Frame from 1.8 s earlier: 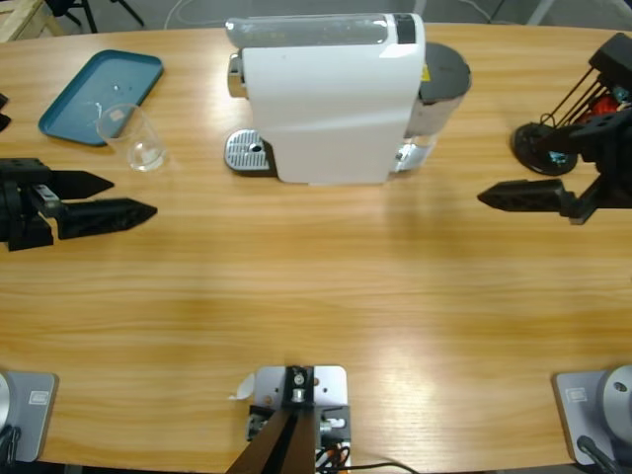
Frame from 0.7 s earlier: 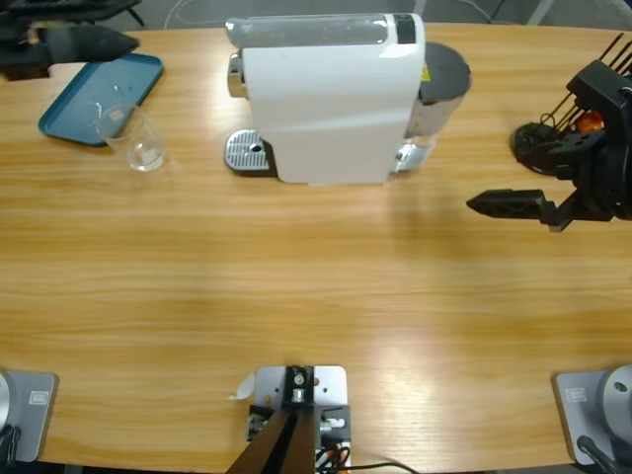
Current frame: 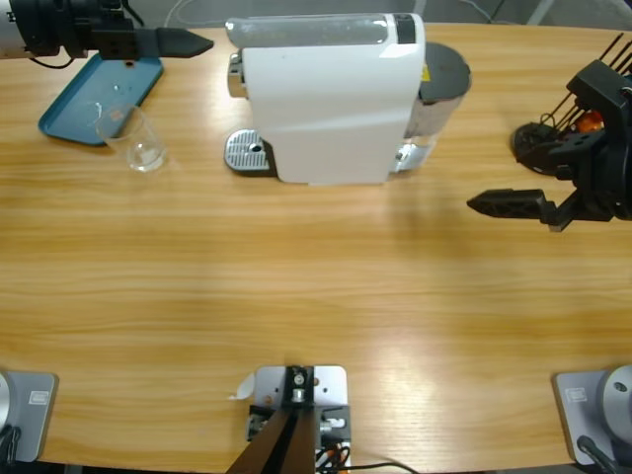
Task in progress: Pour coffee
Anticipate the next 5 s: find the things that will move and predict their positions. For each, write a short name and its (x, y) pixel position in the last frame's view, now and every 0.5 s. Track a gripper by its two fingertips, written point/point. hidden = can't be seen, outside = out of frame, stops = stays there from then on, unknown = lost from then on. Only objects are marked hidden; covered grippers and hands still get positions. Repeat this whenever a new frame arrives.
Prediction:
silver coffee machine lid: (307, 31) (307, 31) (307, 31) (307, 31) (307, 31) (308, 30) (308, 30) (350, 14) (375, 5) stops
robot's left gripper: (185, 34)/outside (198, 23)/outside (205, 30)/outside (166, 17)/outside (202, 15)/outside (210, 8)/(210, 8) (208, 6)/(208, 6) outside outside/(1, 55) outside/(5, 141) outside/(12, 149)
robot's right gripper: (494, 199)/(539, 161) (494, 199)/(539, 161) (494, 199)/(539, 161) (494, 200)/(538, 162) (494, 200)/(538, 162) (508, 188)/(526, 173) (508, 193)/(526, 178) (496, 204)/(536, 169) (624, 130)/outside outside outside

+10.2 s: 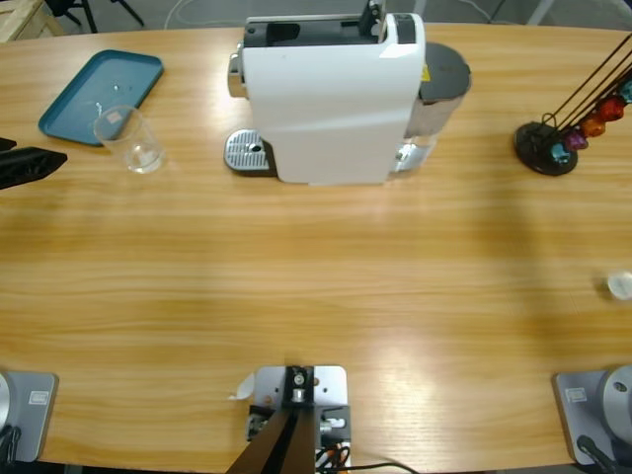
teal coffee capsule: (629, 92) (626, 91) (624, 90) (623, 90) (623, 90) (623, 90) (626, 89) (624, 87) hidden (490, 14) (338, 33)
silver-topped coffee capsule: (620, 285) (625, 304) (630, 323) (630, 328) stops
robot's right gripper: outside outside outside (626, 91)/outside (619, 92)/outside outside outside outside outside outside outside

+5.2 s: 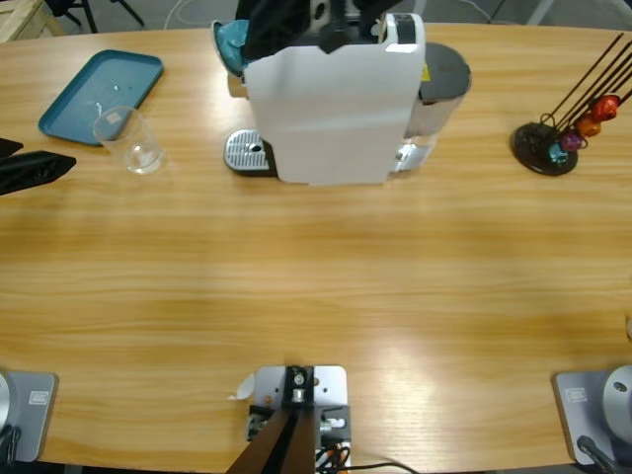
silver coffee machine lid: (375, 5) (375, 5) (375, 5) (375, 5) (375, 5) (375, 5) (375, 5) (374, 5) (367, 6) (352, 9) (333, 18)
teal coffee capsule: (236, 46) (250, 2) (256, 12) (267, 21) (276, 27) hidden hidden hidden hidden hidden hidden
robot's right gripper: (273, 7)/(273, 7) outside outside outside (294, 17)/outside outside outside outside outside outside outside

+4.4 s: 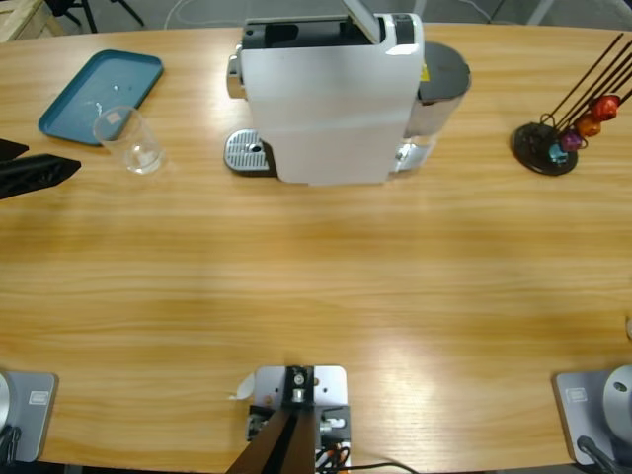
silver coffee machine lid: (355, 7) (337, 16) (318, 25) (307, 31) stops
robot's left gripper: outside/(39, 163) outside/(43, 164) outside/(44, 164) outside/(47, 166) outside/(52, 165) (13, 126)/(70, 136) (51, 124)/(108, 131) (67, 126)/(121, 130) (82, 125)/(135, 127) (97, 135)/(146, 136) (122, 130)/(122, 130)
robot's right gripper: outside outside (264, 12)/(264, 12) (264, 42)/(276, 33) (434, 147)/(492, 66) (501, 245)/(543, 160) (502, 273)/(539, 191) stops

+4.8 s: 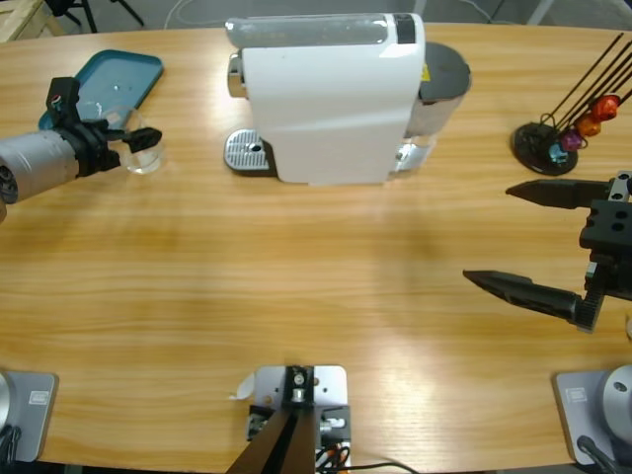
clear cup: (129, 139) (160, 135) (191, 131) (222, 127) (228, 130) (234, 136) (236, 142) (236, 141) (236, 136) stops
robot's left gripper: (125, 135)/(125, 135) (134, 135)/(134, 135) (182, 100)/(182, 100) (219, 118)/(219, 118) (213, 110)/(250, 135) (209, 117)/(247, 145) (179, 126)/(219, 156) (165, 151)/(205, 180) (181, 133)/(221, 158) (144, 123)/(187, 151) (31, 132)/(74, 176)
robot's right gripper: (499, 273)/(537, 194) (498, 273)/(536, 194) (498, 276)/(535, 198) (497, 276)/(535, 197) (498, 275)/(535, 197) (497, 274)/(535, 197) (497, 274)/(535, 197) (498, 275)/(535, 197) (498, 275)/(535, 197) (498, 275)/(535, 197) (526, 228)/(578, 172)

